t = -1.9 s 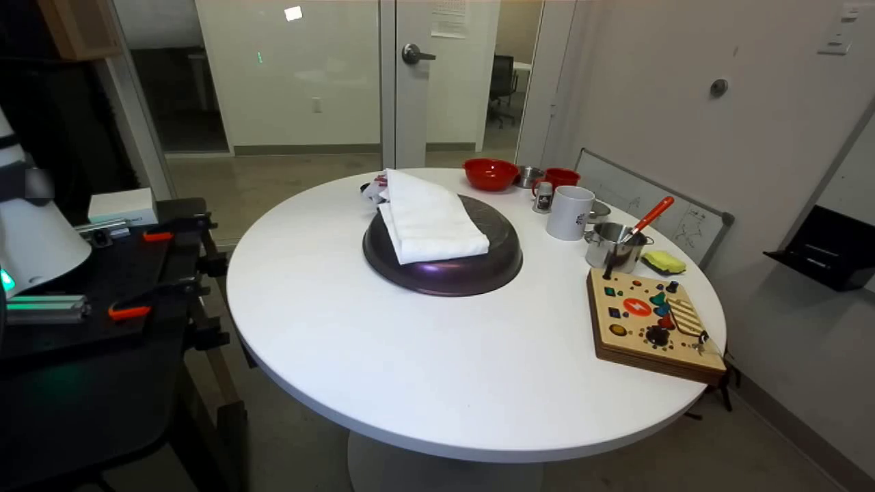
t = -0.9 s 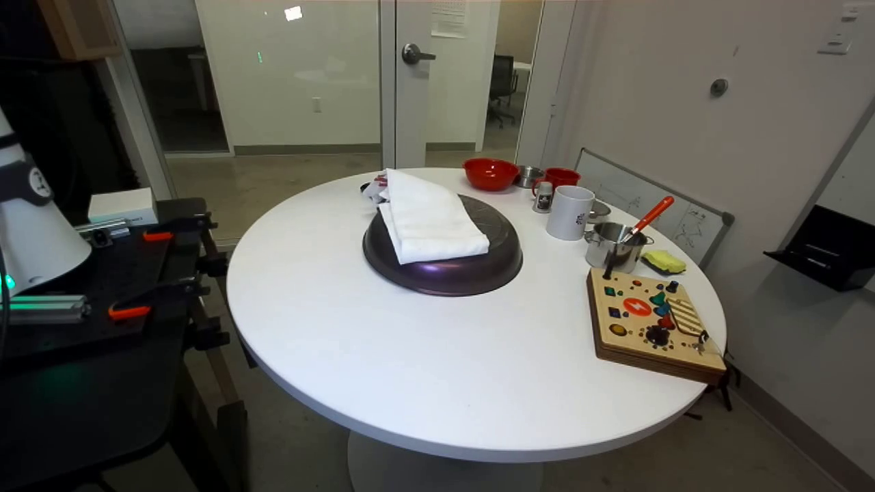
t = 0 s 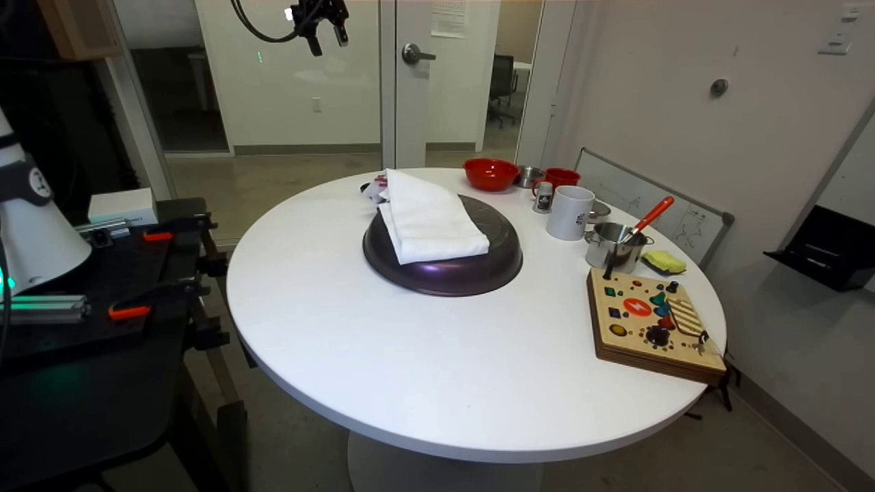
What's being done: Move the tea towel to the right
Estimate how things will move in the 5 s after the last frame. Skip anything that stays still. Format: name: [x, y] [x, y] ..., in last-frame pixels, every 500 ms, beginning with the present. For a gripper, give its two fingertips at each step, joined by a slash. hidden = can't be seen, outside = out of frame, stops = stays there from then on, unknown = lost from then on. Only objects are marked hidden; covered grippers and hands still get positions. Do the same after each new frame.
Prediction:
gripper: [345, 45]/[322, 55] [338, 54]/[319, 70] [346, 83]/[330, 98] [372, 119]/[355, 133] [399, 140]/[381, 152] [401, 148]/[382, 160] [399, 147]/[382, 160] [401, 161]/[387, 175] [405, 173]/[393, 186] [410, 176]/[398, 189] [413, 180]/[400, 194]

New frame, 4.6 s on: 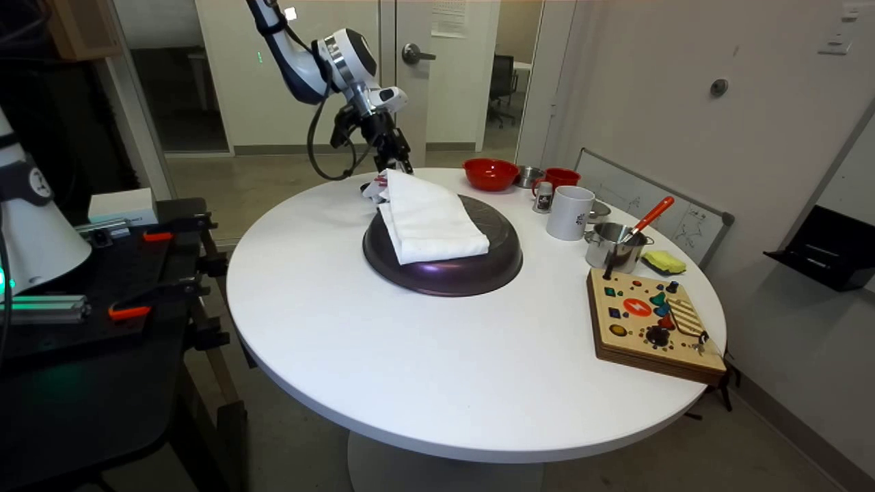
white tea towel with red stripes: [427, 217] [427, 217] [427, 217] [427, 217] [427, 218] [432, 222] [437, 230] [438, 228] [440, 215] [441, 201] [440, 202]
gripper: [411, 176]/[399, 190] [413, 181]/[401, 196] [419, 187]/[408, 201] [425, 193]/[421, 199] [426, 196]/[425, 197] [439, 193]/[438, 194] [458, 203]/[457, 203] [469, 200]/[467, 200] [479, 151]/[477, 151] [473, 127]/[471, 127] [473, 147]/[471, 147]

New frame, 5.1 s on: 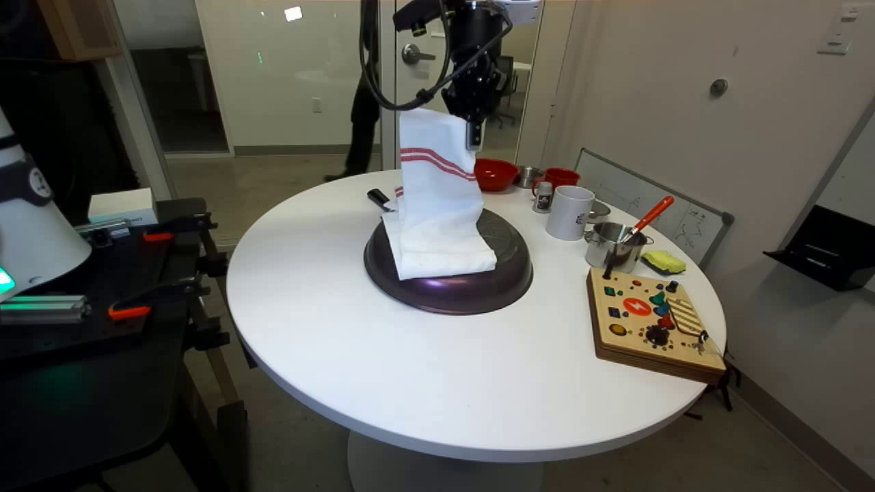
white tea towel with red stripes: [440, 202] [439, 204] [438, 213] [437, 222] [437, 234] [442, 261] [446, 287] [448, 308] [448, 313] stops
gripper: [474, 150]/[471, 150] [477, 161]/[475, 161] [463, 178]/[461, 180] [477, 207]/[474, 208] [494, 226]/[491, 228] [512, 238]/[508, 241] [510, 262]/[506, 264] [521, 272]/[491, 291] [543, 251]/[483, 291] [535, 256]/[475, 296] [507, 291]/[446, 327]

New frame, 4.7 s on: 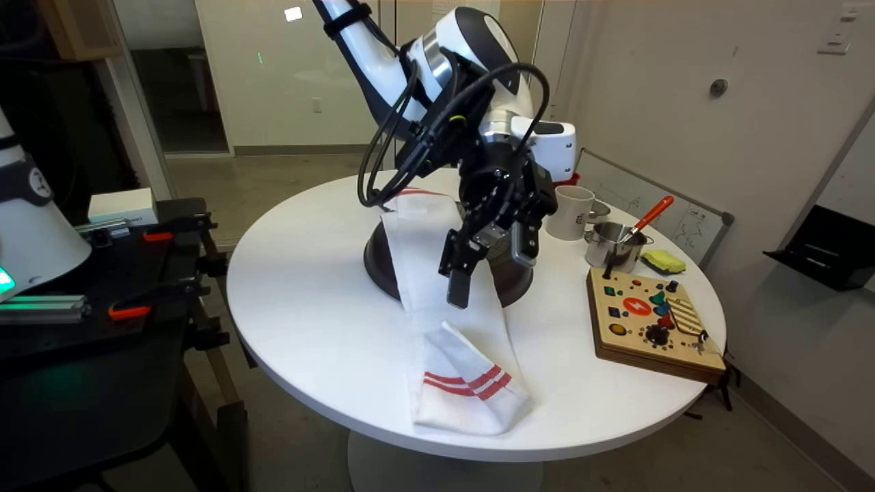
gripper: [526, 263]/[464, 304] [489, 320]/[430, 349] [517, 288]/[458, 317] [528, 189]/[491, 210] [556, 232]/[524, 229] [506, 264]/[492, 248] [490, 281]/[484, 261] [470, 291]/[470, 286] [447, 303]/[447, 303] [426, 318]/[426, 318] [415, 331]/[415, 331]

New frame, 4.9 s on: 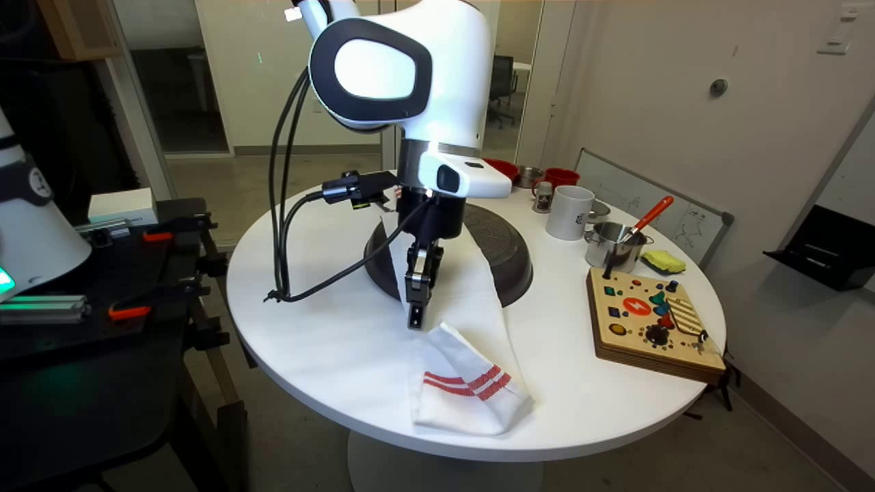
gripper: [418, 328]/[418, 328] [415, 321]/[415, 321] [453, 293]/[453, 293] [452, 336]/[452, 336] [466, 360]/[466, 359] [463, 369]/[463, 368] [458, 359]/[458, 358] [442, 364]/[442, 364] [436, 367]/[436, 367] [441, 357]/[441, 356] [435, 351]/[435, 351]

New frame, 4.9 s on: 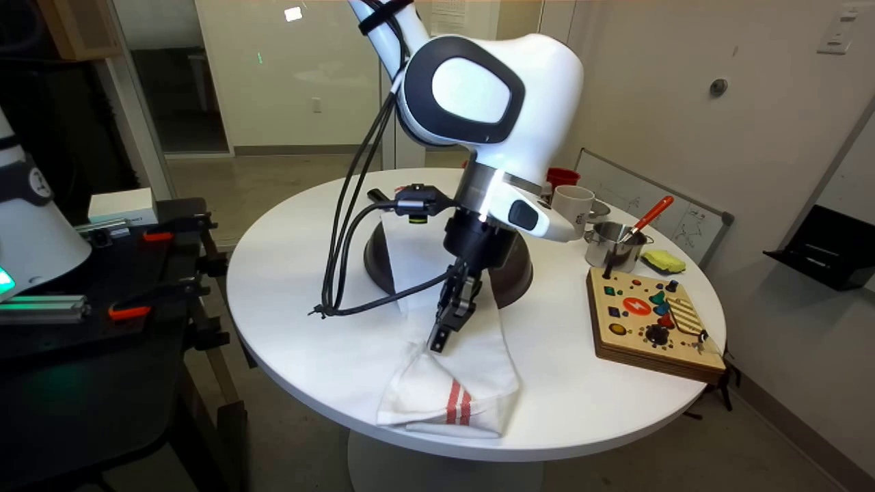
gripper: [435, 353]/[435, 353] [420, 341]/[420, 341] [407, 350]/[407, 350] [413, 357]/[413, 357] [413, 361]/[413, 360] [404, 367]/[404, 367] [398, 378]/[398, 378] [377, 395]/[377, 395] [421, 370]/[421, 370] [483, 256]/[483, 256] [503, 208]/[503, 208]

